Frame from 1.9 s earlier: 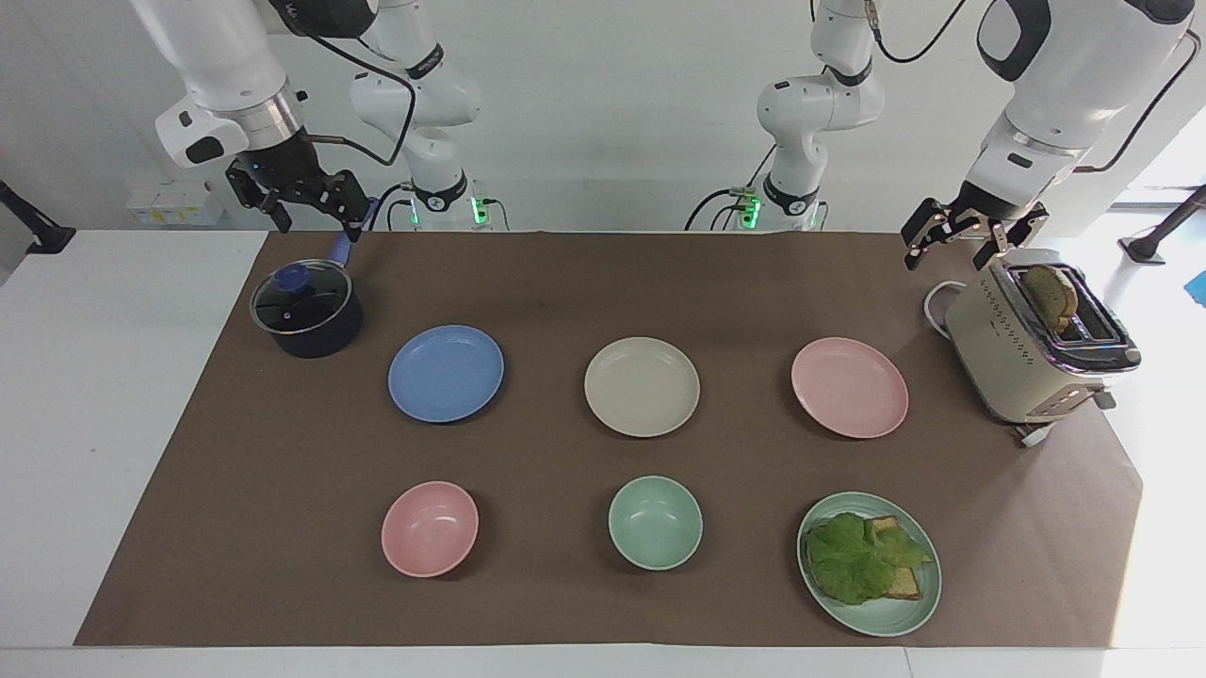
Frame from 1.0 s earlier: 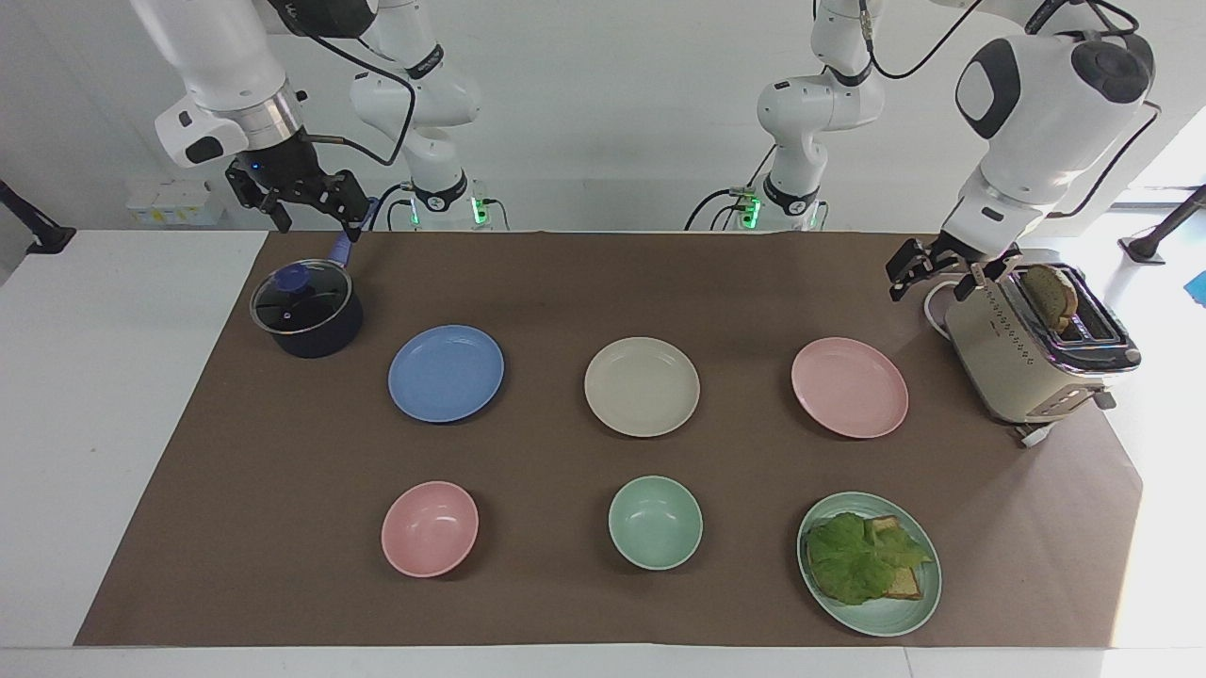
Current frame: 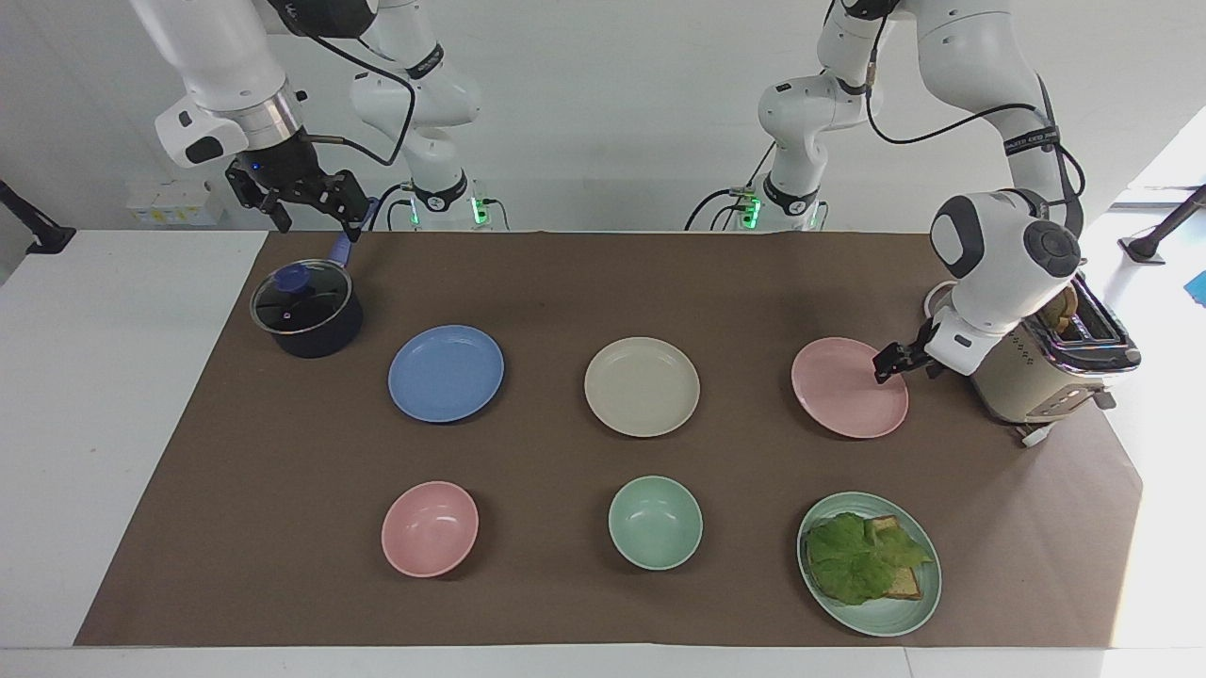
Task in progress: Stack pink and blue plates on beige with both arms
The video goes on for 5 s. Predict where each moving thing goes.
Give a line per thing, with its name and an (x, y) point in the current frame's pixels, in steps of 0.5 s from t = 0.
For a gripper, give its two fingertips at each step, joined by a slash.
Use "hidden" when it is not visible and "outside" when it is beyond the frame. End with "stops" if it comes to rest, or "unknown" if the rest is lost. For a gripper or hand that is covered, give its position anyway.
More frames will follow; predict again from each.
pink plate: (850, 388) (850, 388) (843, 388) (828, 360) (759, 343) (668, 361) (654, 379) (643, 384) stops
robot's left gripper: (883, 383)/(930, 377) (875, 378)/(919, 371) (881, 376)/(896, 373) (884, 349)/(887, 348) (825, 334)/(827, 335) (722, 349)/(725, 349) (704, 368)/(717, 369) (705, 372)/(755, 372) (815, 367)/(872, 365) (884, 310)/(948, 310) (891, 295)/(955, 295)
robot's right gripper: (288, 227)/(353, 236) (288, 228)/(353, 236) (286, 227)/(350, 236) (286, 227)/(350, 236) (286, 227)/(350, 236) (286, 227)/(350, 236) (285, 227)/(350, 236) (285, 227)/(350, 236) (285, 227)/(350, 236) (283, 230)/(348, 239) (301, 287)/(362, 295)

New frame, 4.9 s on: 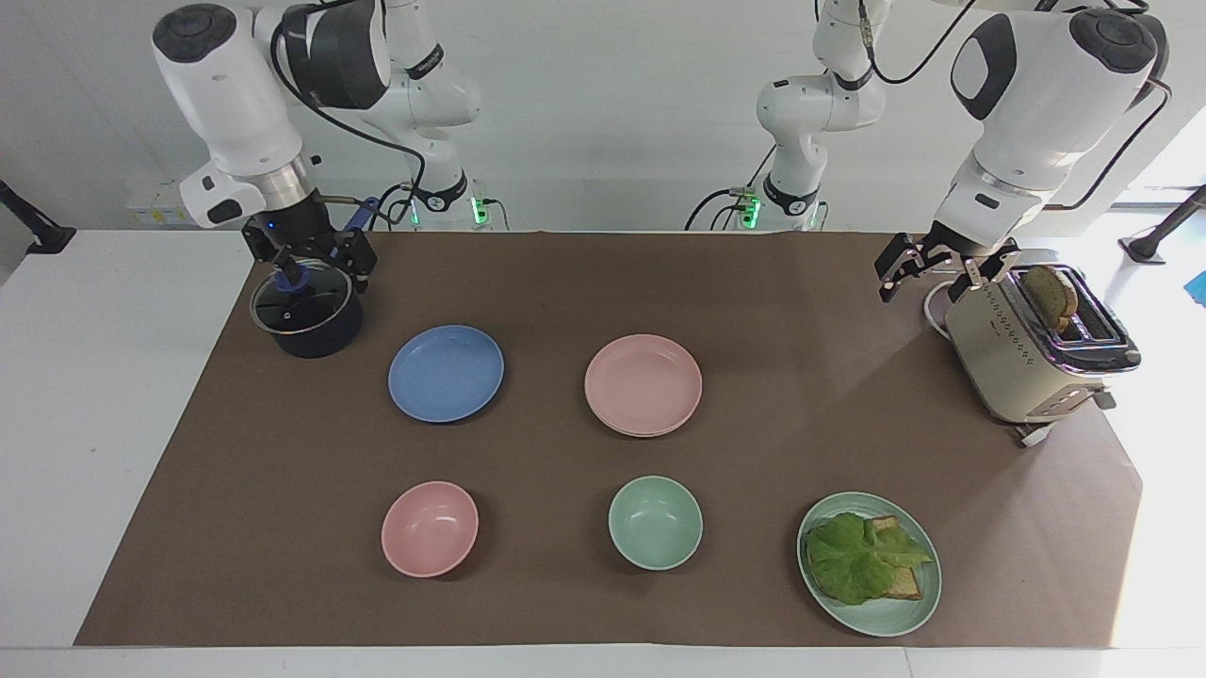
blue plate: (447, 373) (447, 373) (447, 373) (447, 373) (445, 377) (450, 381) (494, 380) (534, 376) (610, 363) (632, 365) (637, 376)
robot's right gripper: (297, 277)/(359, 285) (336, 350)/(390, 357) (358, 375)/(409, 377) (372, 377)/(407, 376) (388, 377)/(391, 377) (390, 378)/(392, 378) (421, 373)/(424, 373) (507, 357)/(510, 357) (552, 358)/(555, 358) (575, 366)/(578, 366) (577, 377)/(579, 376)

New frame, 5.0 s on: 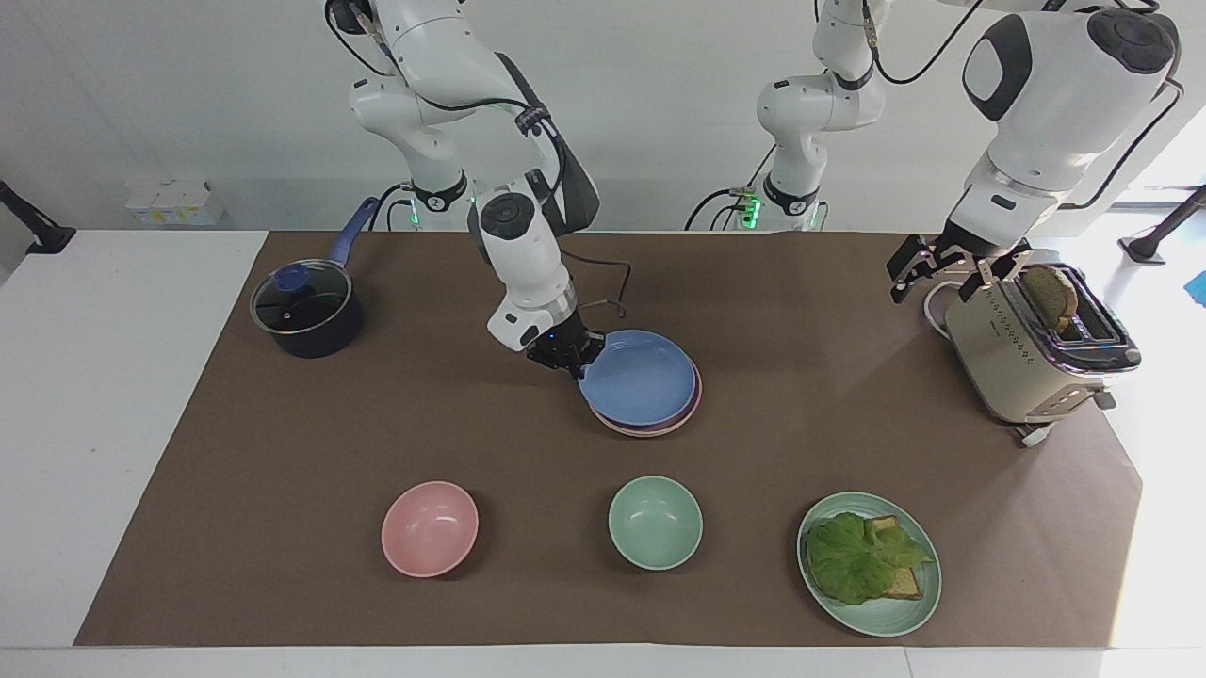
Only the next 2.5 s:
robot's right gripper: (577, 377)/(580, 377) (576, 378)/(585, 377) (559, 380)/(605, 374) (471, 383)/(525, 381) (345, 328)/(404, 335) (291, 257)/(357, 266)

